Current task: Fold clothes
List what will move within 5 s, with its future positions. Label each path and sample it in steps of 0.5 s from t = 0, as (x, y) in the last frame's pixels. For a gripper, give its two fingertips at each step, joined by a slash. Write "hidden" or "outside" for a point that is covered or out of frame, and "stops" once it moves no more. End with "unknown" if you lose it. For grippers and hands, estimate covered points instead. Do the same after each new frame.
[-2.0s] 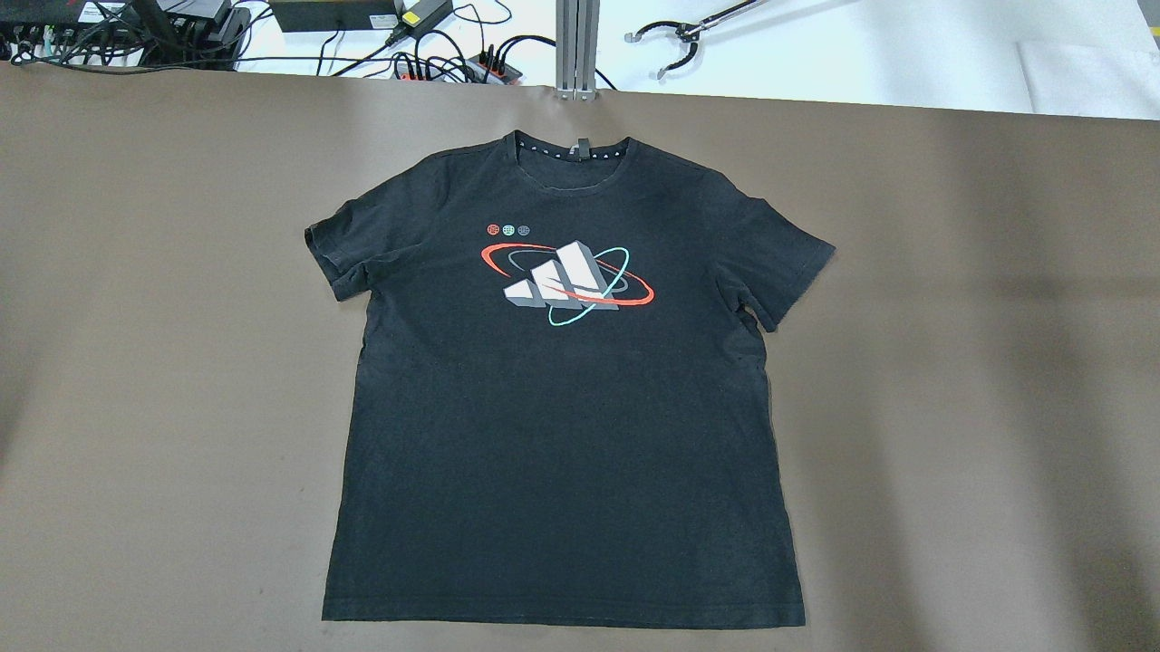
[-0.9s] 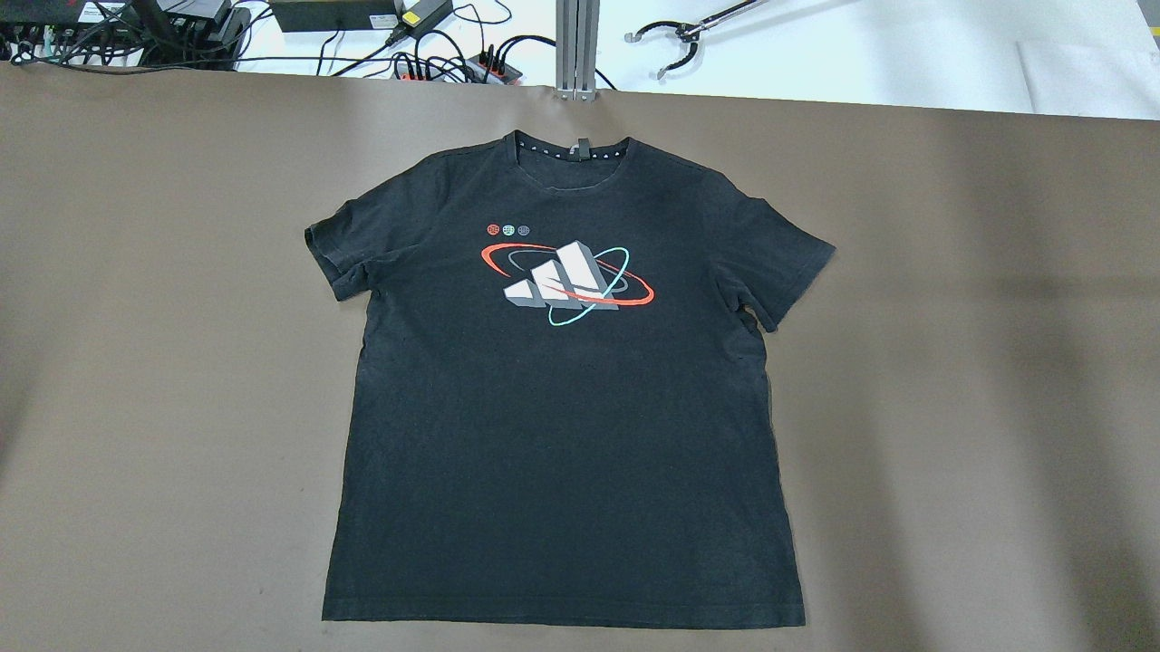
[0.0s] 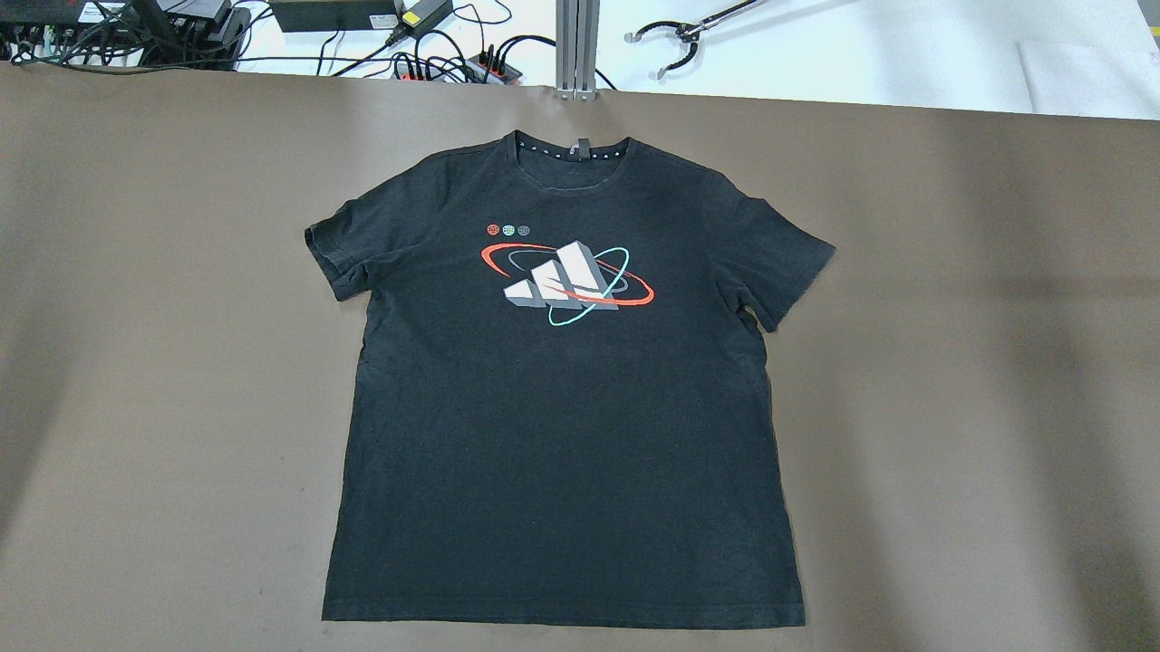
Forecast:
robot's left gripper: outside outside outside (33, 127)/(98, 153) (192, 182)/(245, 195) (268, 194)/(318, 207) (290, 201)/(338, 214) (306, 219)/(341, 229) (321, 223)/(338, 228) (340, 218)/(341, 218) (415, 182)/(416, 182)
robot's right gripper: outside outside outside (1002, 234)/(1074, 212) (906, 246)/(969, 228) (894, 251)/(957, 233) stops

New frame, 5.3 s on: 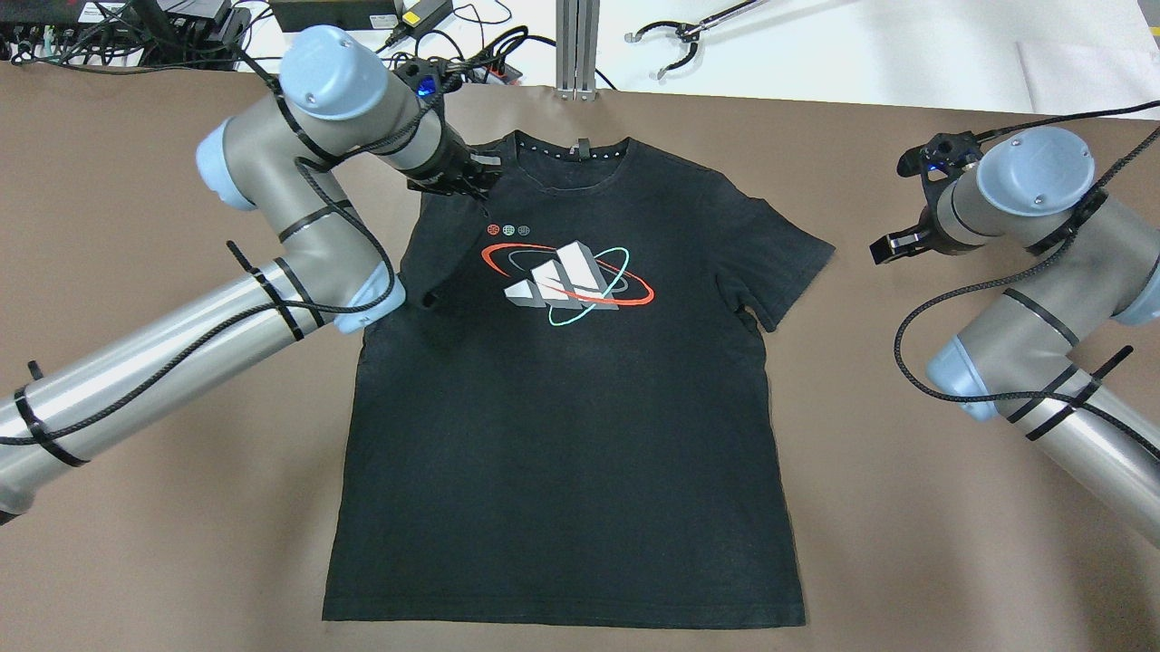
robot's left gripper: (490, 197)/(491, 197) (527, 230)/(530, 229) (516, 218)/(559, 212) (507, 220)/(565, 211) (507, 220)/(565, 212) (507, 220)/(565, 212) (509, 221)/(567, 212) (467, 215)/(524, 209) (420, 204)/(475, 203) stops
robot's right gripper: (889, 255)/(951, 237) (884, 259)/(945, 242) (844, 234)/(903, 221) (806, 224)/(859, 223) (807, 239)/(852, 240) (814, 244)/(840, 245) (821, 238)/(821, 238) (774, 196)/(774, 196) (642, 178)/(642, 178) (610, 210)/(612, 211) (592, 225)/(651, 238)

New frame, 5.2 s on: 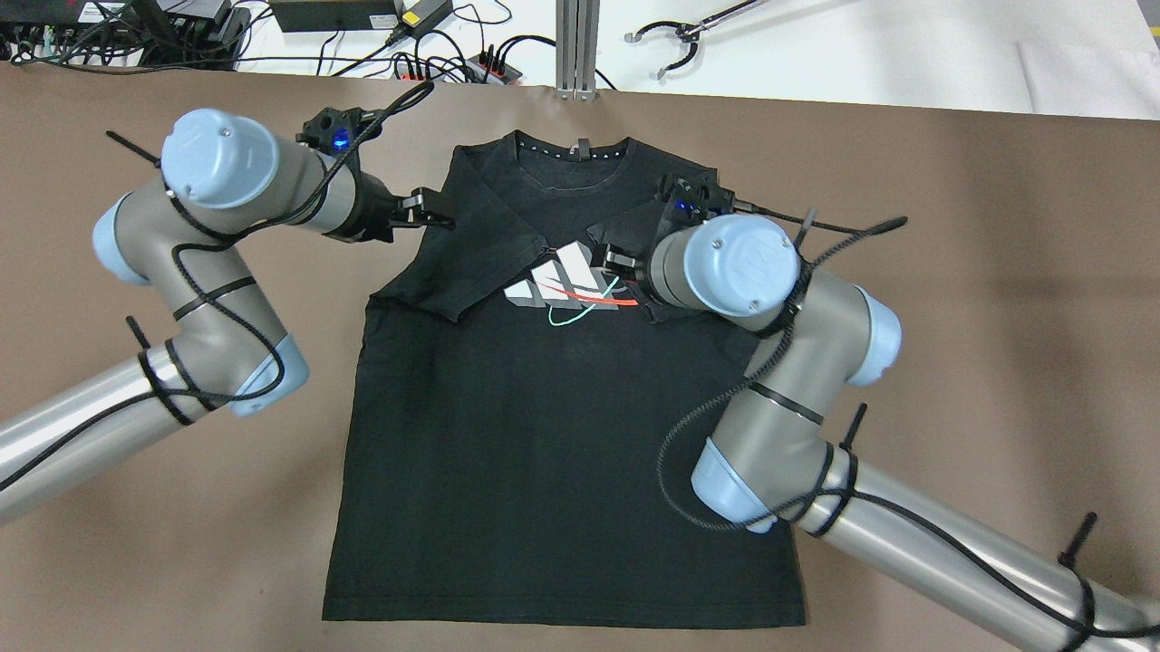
black printed T-shirt: (565, 398) (565, 398) (565, 398) (565, 398) (565, 398) (565, 398) (565, 398) (565, 398) (565, 398) (564, 407) (559, 430)
robot's left gripper: (394, 241)/(450, 228) (359, 417)/(413, 393) (342, 576)/(396, 553) (308, 620)/(365, 599) (318, 618)/(360, 603) (343, 606)/(344, 606) (344, 605)/(346, 604) (341, 604)/(343, 603) (345, 602)/(347, 601) (350, 579)/(352, 578) outside
robot's right gripper: (611, 272)/(673, 290) (657, 413)/(713, 445) (697, 530)/(749, 564) (726, 563)/(776, 595) (726, 568)/(777, 599) (729, 569)/(780, 601) (764, 592)/(818, 620) (765, 607)/(807, 627) (782, 612)/(785, 614) (775, 596)/(776, 597) outside

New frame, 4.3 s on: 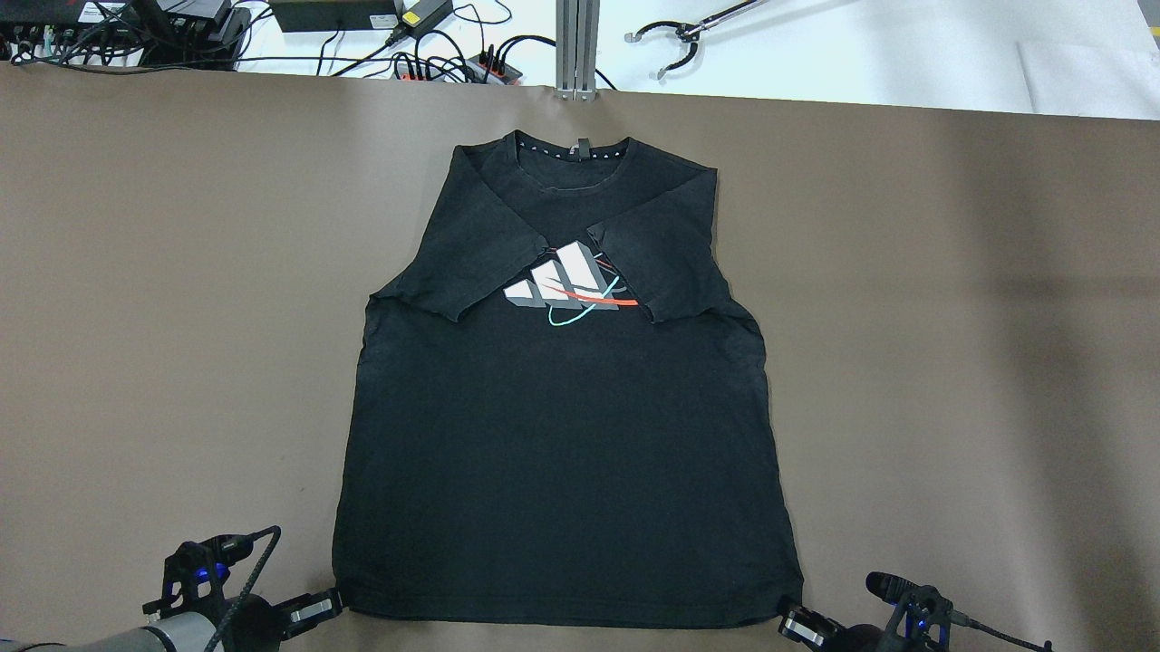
black printed T-shirt: (565, 398) (562, 417) (554, 448) (551, 416) (553, 383) (550, 359) (547, 336) stops
robot's left gripper: (350, 595)/(352, 594) (340, 595)/(342, 595) outside (342, 420)/(344, 419) (331, 298)/(333, 297) (359, 226)/(361, 225) (387, 194)/(389, 193) (338, 216)/(378, 204) (308, 322)/(364, 315) (311, 408)/(361, 408) (347, 410)/(365, 410)
robot's right gripper: (783, 604)/(785, 605) (771, 625)/(773, 626) outside (757, 512)/(759, 513) (784, 380)/(785, 381) (766, 289)/(768, 290) (742, 250)/(744, 250) (738, 240)/(778, 249) (743, 254)/(802, 264) stops

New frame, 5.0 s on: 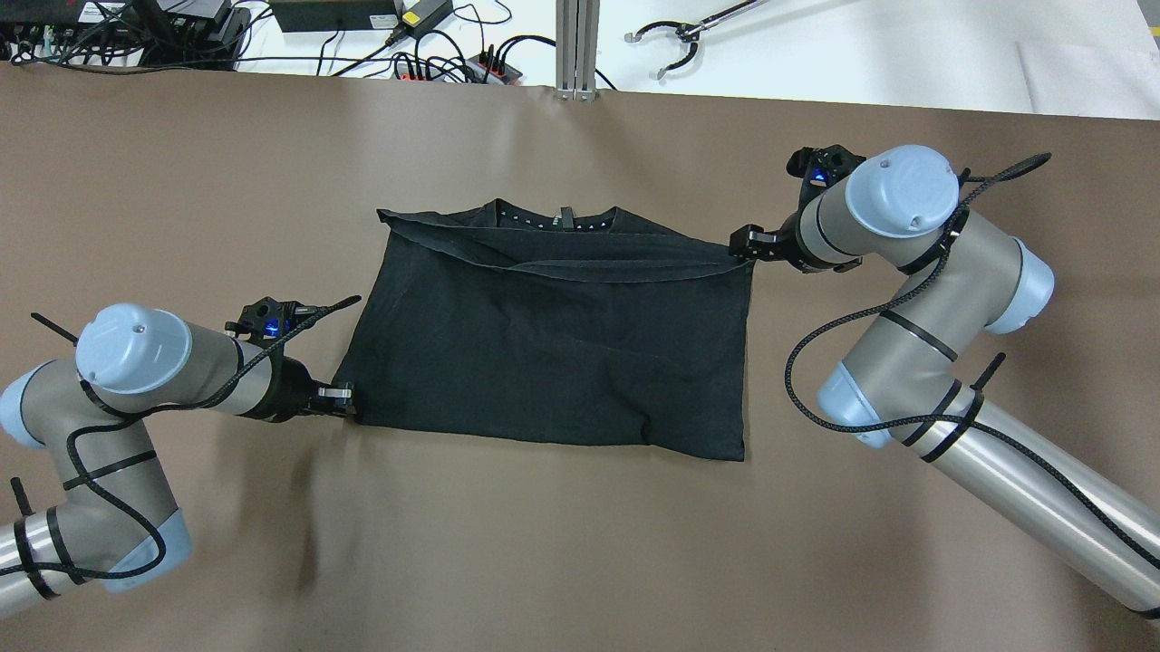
black printed T-shirt: (546, 335) (547, 313) (547, 290) (544, 271) (537, 261) (536, 261) (538, 263) (557, 297) (574, 326) (580, 335) (580, 335)
robot's left gripper: (345, 411)/(366, 410) (339, 363)/(342, 362) (366, 216)/(370, 216) (421, 132)/(425, 132) (349, 96)/(382, 97) (302, 103)/(358, 105) (300, 111)/(355, 112) (304, 117)/(359, 118) (317, 129)/(372, 130) (324, 135)/(379, 135) (329, 140)/(384, 140)
robot's right gripper: (744, 256)/(804, 266) (742, 258)/(802, 268) (738, 262)/(798, 272) (726, 271)/(786, 280) (714, 270)/(771, 284) (680, 288)/(724, 312) (674, 312)/(695, 325) (691, 353)/(694, 355) (693, 423)/(696, 425) (697, 422)/(714, 431) (647, 386)/(708, 394)

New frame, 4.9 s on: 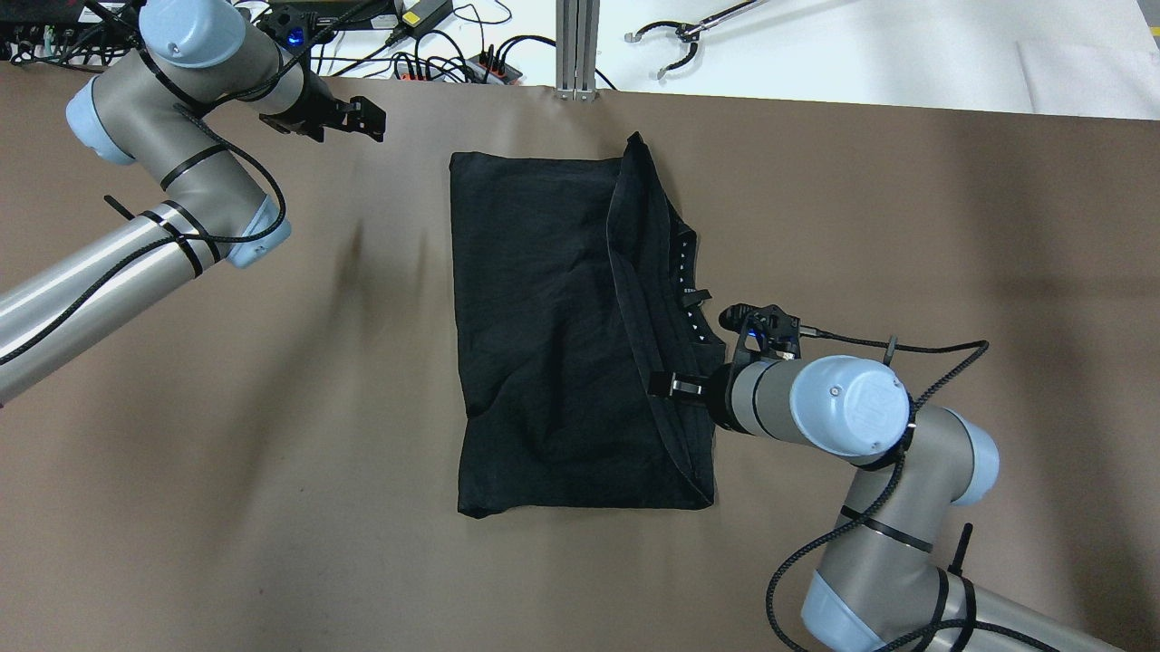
black printed T-shirt: (580, 335) (580, 335) (580, 335) (580, 335) (580, 335) (580, 335) (580, 335) (580, 335) (583, 337) (601, 358) (607, 368)
robot's left gripper: (326, 136)/(381, 136) (335, 148)/(389, 147) (338, 152)/(392, 151) stops
robot's right gripper: (662, 387)/(718, 400) (641, 428)/(695, 413) (660, 458)/(696, 435) (667, 454)/(683, 443) (676, 451)/(678, 450) (673, 458)/(680, 454) (675, 459)/(683, 454) (674, 462)/(688, 453) (681, 453)/(681, 452) (744, 484)/(744, 484) (723, 512)/(736, 510)

